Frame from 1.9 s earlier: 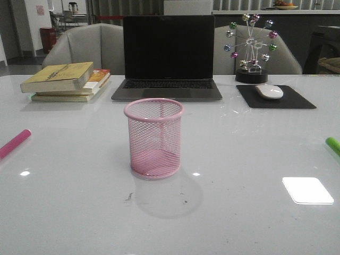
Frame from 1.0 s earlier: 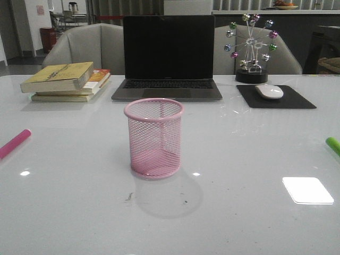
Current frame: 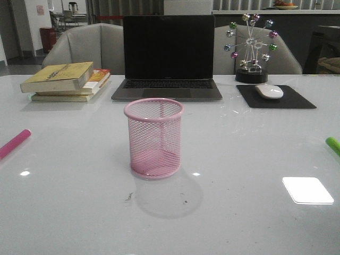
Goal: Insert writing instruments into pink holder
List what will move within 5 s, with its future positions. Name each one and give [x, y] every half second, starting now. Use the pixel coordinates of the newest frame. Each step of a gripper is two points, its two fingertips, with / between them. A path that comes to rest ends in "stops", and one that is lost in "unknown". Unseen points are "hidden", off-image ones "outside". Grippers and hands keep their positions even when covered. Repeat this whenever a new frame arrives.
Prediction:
green marker: [335, 146] [335, 146] [335, 146] [335, 146] [336, 147] [337, 149] [338, 148] [319, 101] [197, 30] [165, 85] [153, 119]
robot's right gripper: outside outside outside [334, 140]/outside [328, 156]/outside [335, 156]/outside [339, 159]/outside [296, 78]/[313, 77] outside [135, 66]/[151, 65] [135, 71]/[158, 69]

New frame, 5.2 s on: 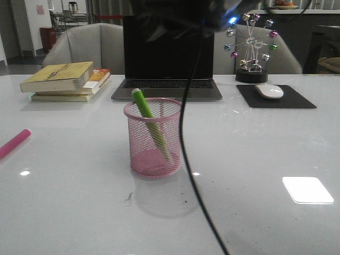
pink marker: [12, 146] [12, 146] [12, 146] [12, 146] [12, 146] [12, 146] [11, 146] [9, 144] [15, 113] [70, 39] [157, 44]
robot's left gripper: outside outside outside outside outside outside/[20, 135] outside/[26, 148] [0, 147]/[18, 148] [19, 98]/[30, 98] outside [180, 13]/[193, 12]
robot's right gripper: [154, 30]/[179, 29] outside outside outside stops

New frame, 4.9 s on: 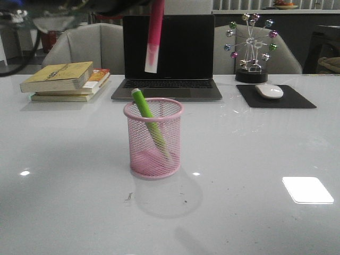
pink marker: [155, 32] [167, 98] [161, 128] stops
robot's left gripper: outside [185, 84]/[198, 86] [172, 56]/[200, 60] outside outside outside outside outside outside outside outside

